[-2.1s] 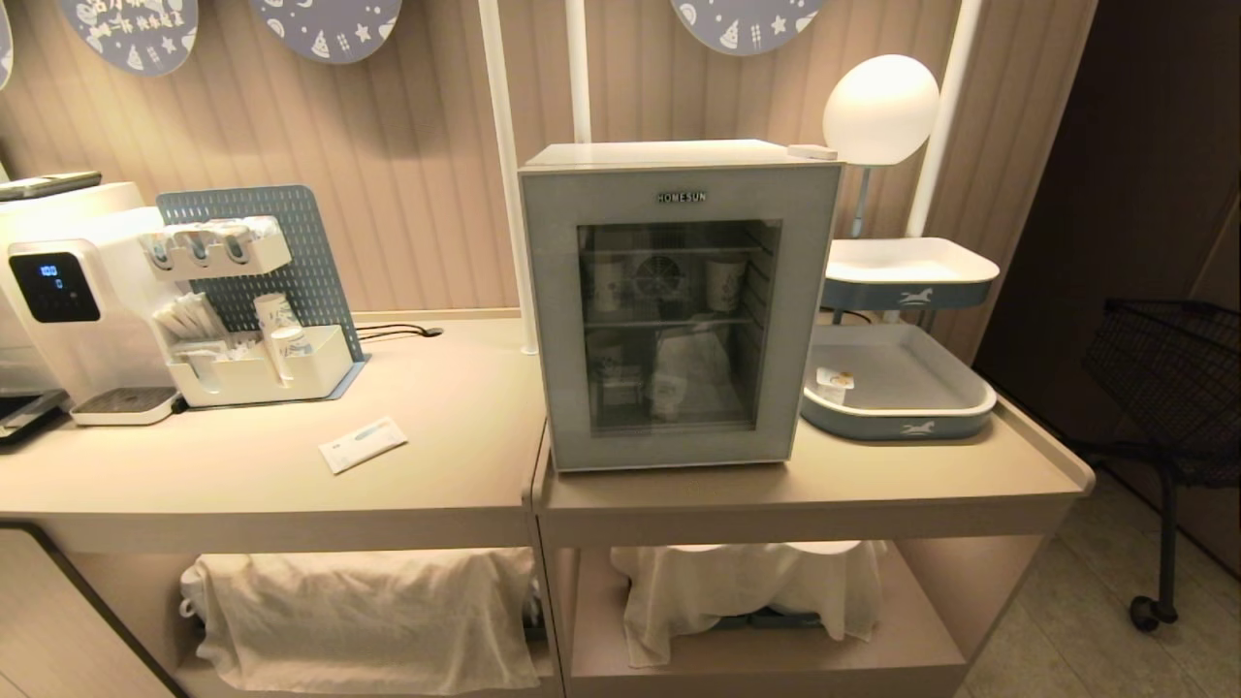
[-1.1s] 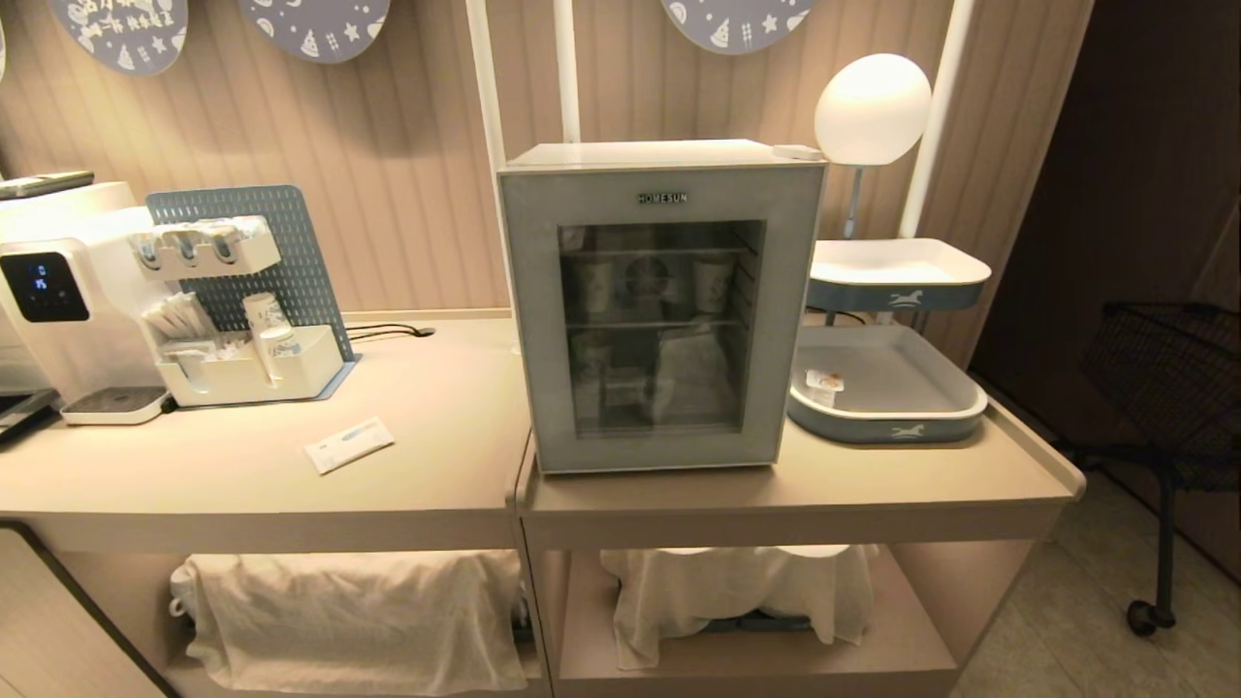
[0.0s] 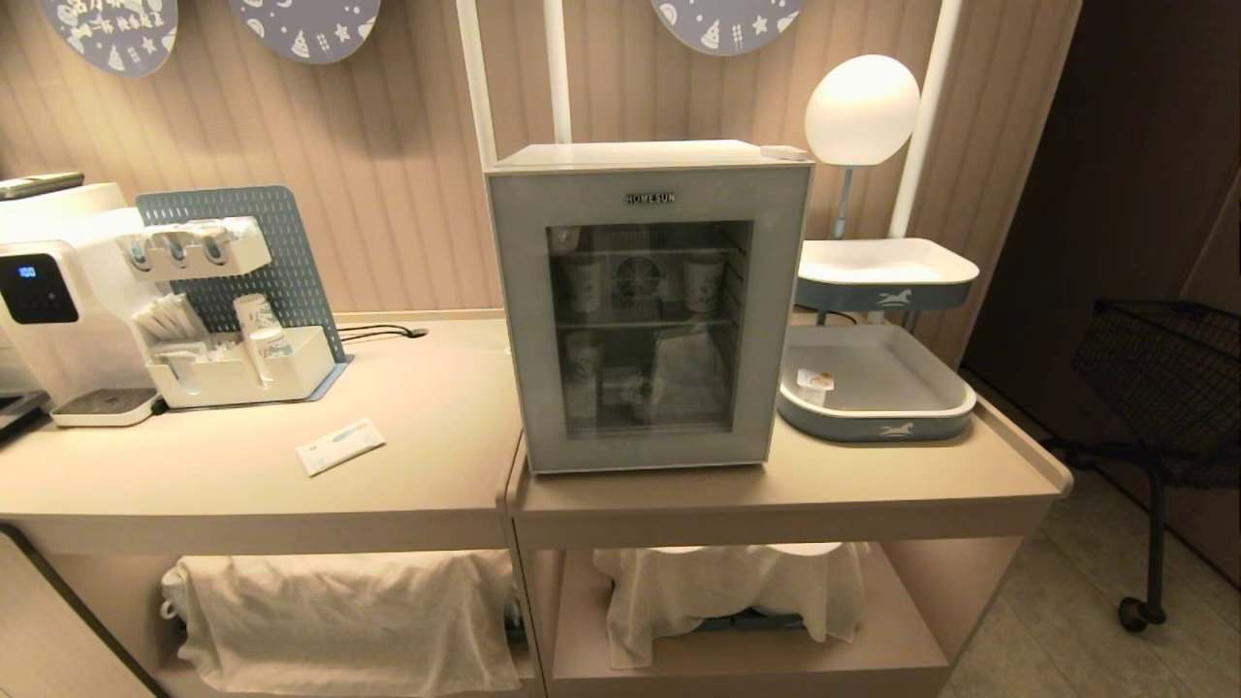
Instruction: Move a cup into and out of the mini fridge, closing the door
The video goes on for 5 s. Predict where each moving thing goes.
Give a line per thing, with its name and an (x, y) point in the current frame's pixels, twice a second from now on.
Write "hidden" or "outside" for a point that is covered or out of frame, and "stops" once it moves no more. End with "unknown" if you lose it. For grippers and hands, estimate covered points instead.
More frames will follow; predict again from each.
mini fridge glass door: (646, 324) (646, 324) (646, 324) (646, 325) (649, 338) (657, 366) stops
small sealed yogurt cup: (642, 396) (642, 396) (642, 396) (642, 397) (644, 415) (647, 449) stops

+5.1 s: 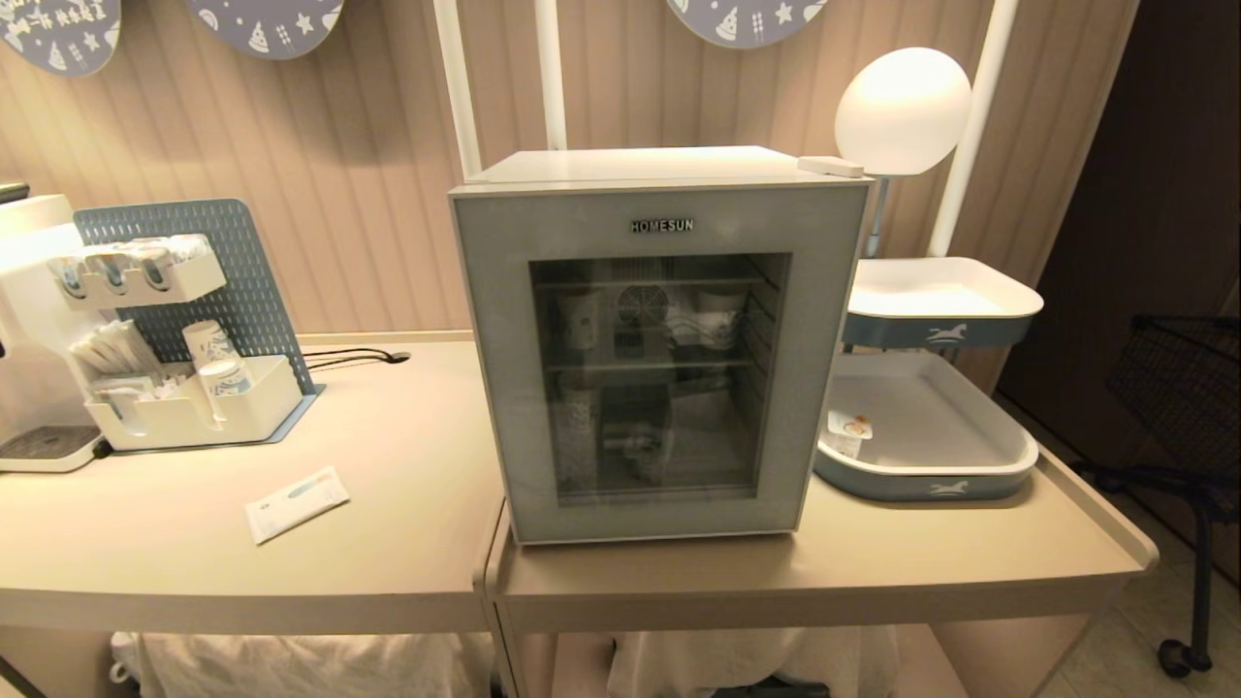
mini fridge glass door: (657, 368) (657, 368) (657, 368) (657, 368) (657, 368) (657, 368) (658, 370) (661, 383) (666, 402) (670, 414) (671, 415)
robot's left gripper: outside outside (331, 329) (409, 368) (433, 401) (460, 394) (477, 411) (465, 432) (429, 482) (364, 483) (451, 457)

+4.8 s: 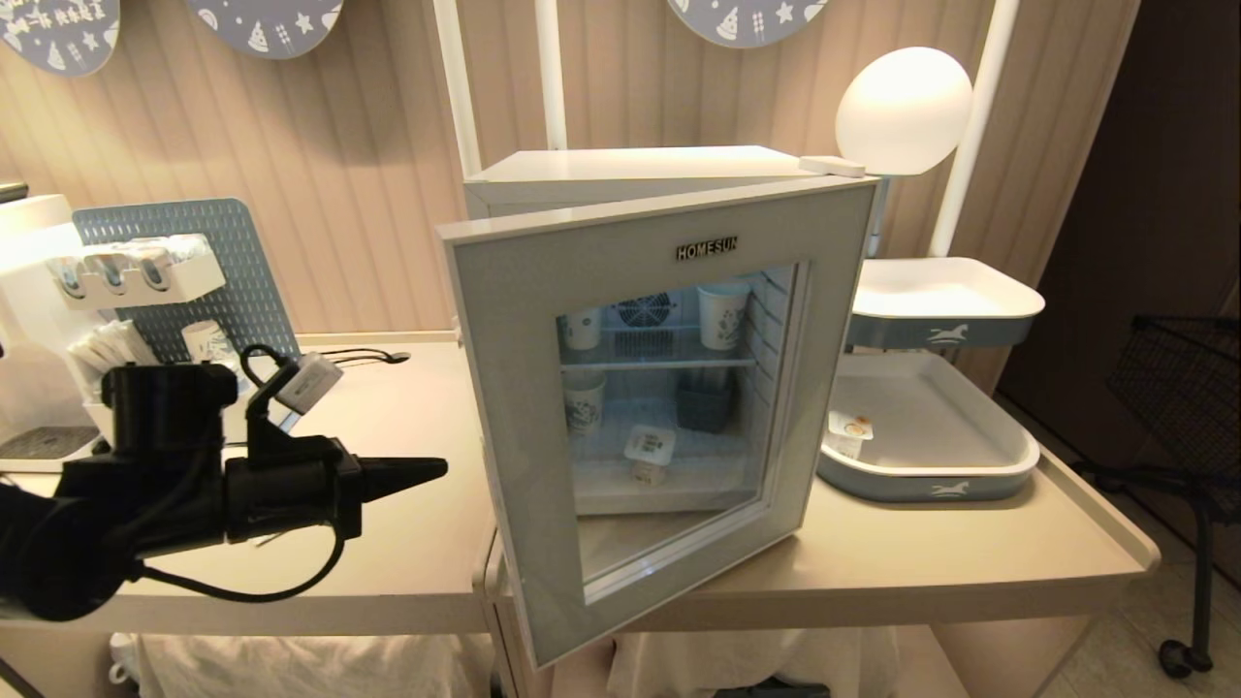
mini fridge glass door: (671, 415) (675, 421) (706, 449) (783, 474) (984, 481) (1027, 481) (1026, 481) (1026, 481) (1026, 481) (1026, 481) (991, 455)
robot's left gripper: (412, 468) (494, 474) (534, 499) (685, 522) (881, 568) outside (661, 515) outside outside outside outside

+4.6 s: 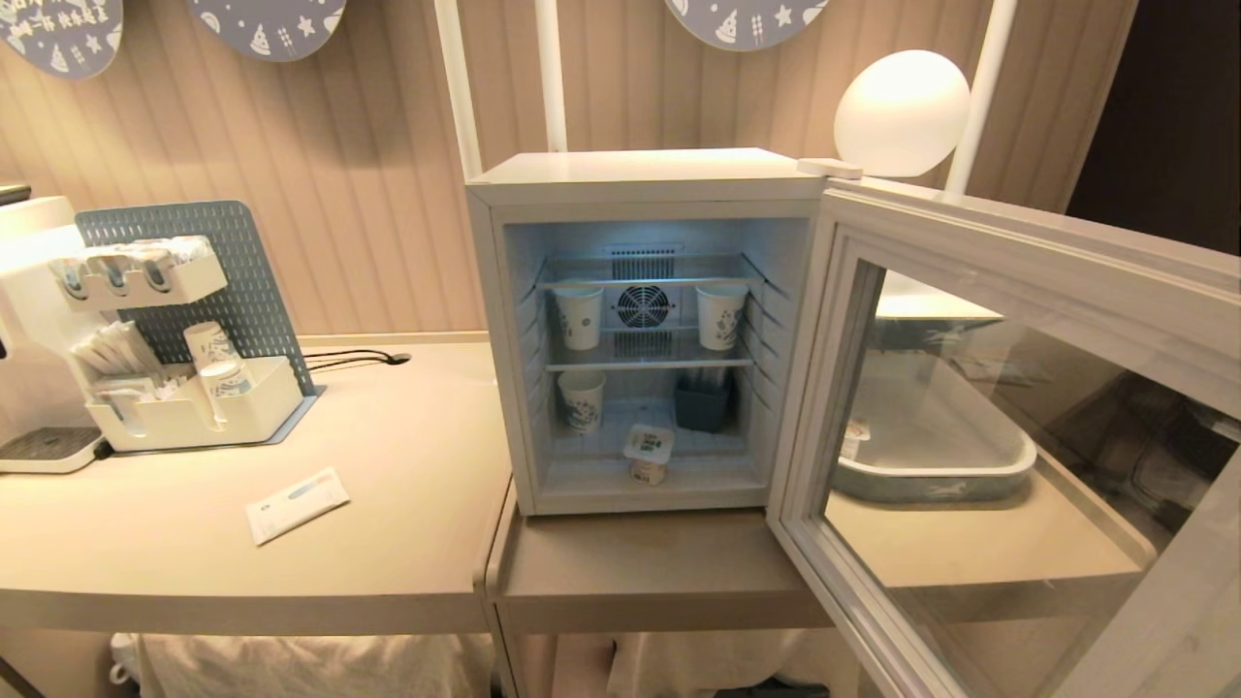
mini fridge glass door: (1026, 481) (983, 449) (940, 417) (927, 395) (985, 392) (1047, 389) (1088, 388) (1111, 402) (1149, 429) (1168, 446) (1173, 452)
small sealed yogurt cup: (648, 452) (645, 428) (643, 404) (650, 386) (689, 384) (744, 383) (786, 384) (797, 397) (821, 435) (837, 459) (842, 465)

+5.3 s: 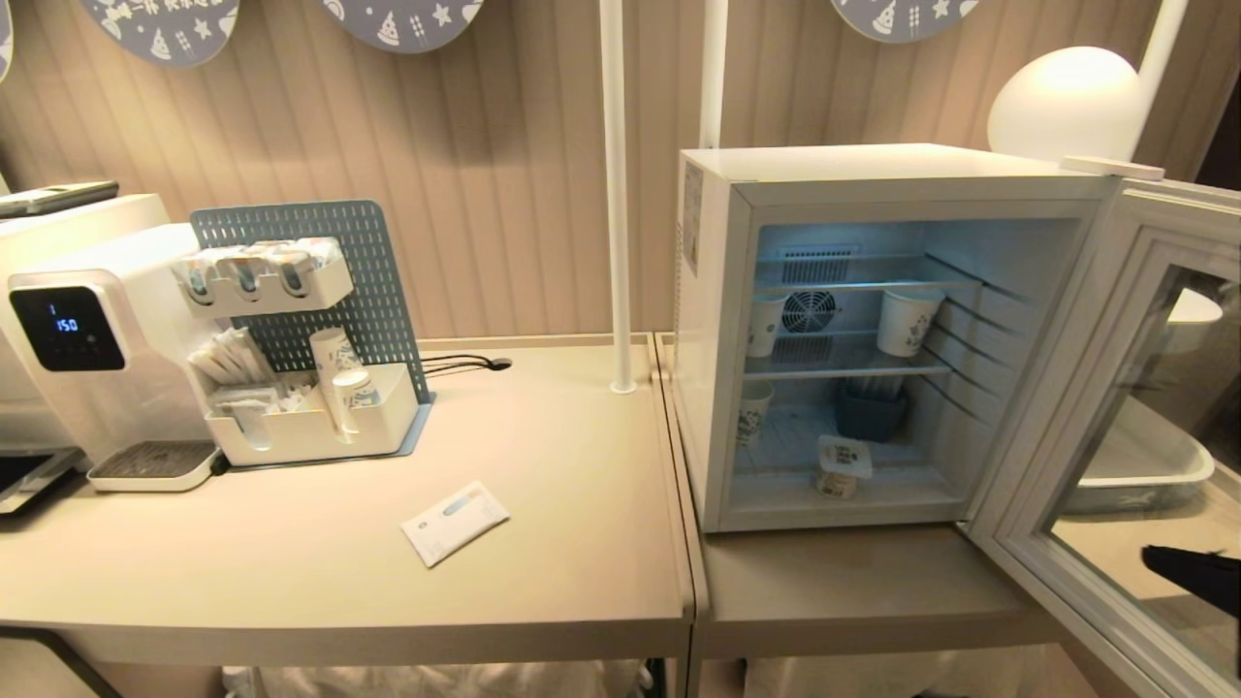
robot's right gripper: (1171, 564) (957, 511) (873, 458) (857, 475) (862, 475) (877, 471) (888, 468) (878, 467) (866, 472) (856, 472) (848, 477)

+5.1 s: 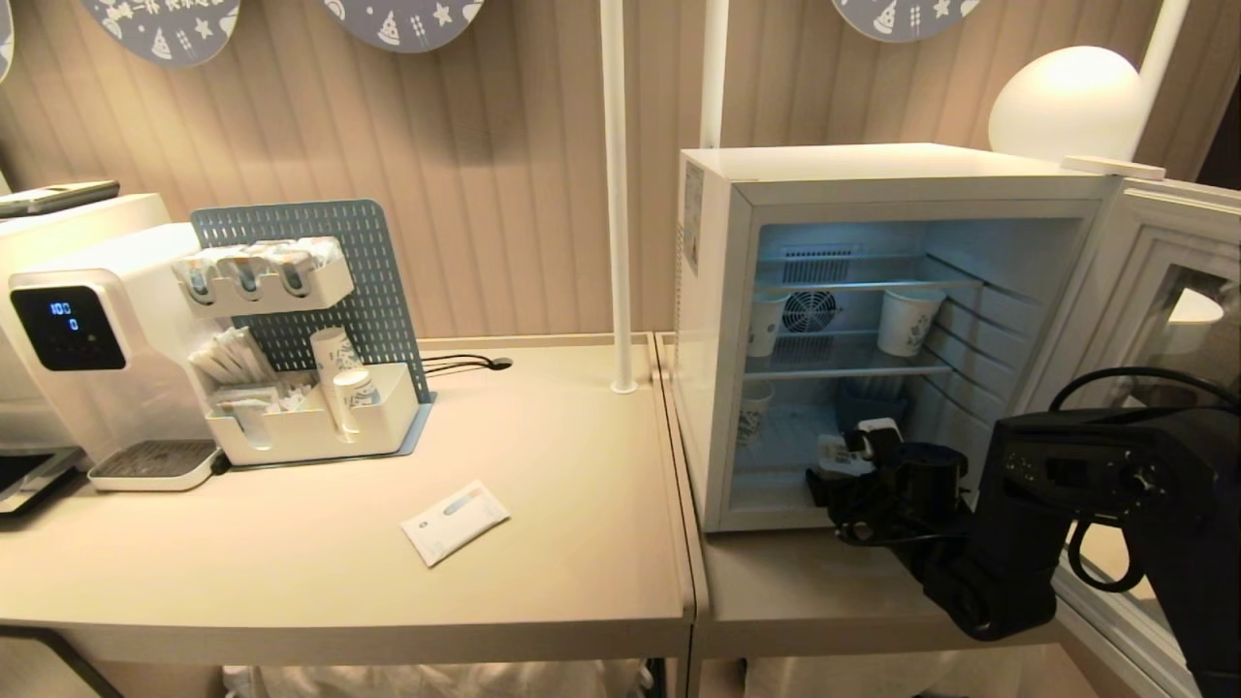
mini fridge glass door: (1173, 452) (1173, 452) (1173, 452) (1173, 452) (1173, 452) (1173, 452) (1173, 452) (1173, 452) (1159, 440) (1143, 425) (1139, 396)
small sealed yogurt cup: (845, 465) (852, 464) (867, 477) (967, 454) hidden hidden hidden hidden hidden hidden hidden
robot's right gripper: (848, 476) (844, 472) (861, 484) (931, 467) (1216, 407) outside stops

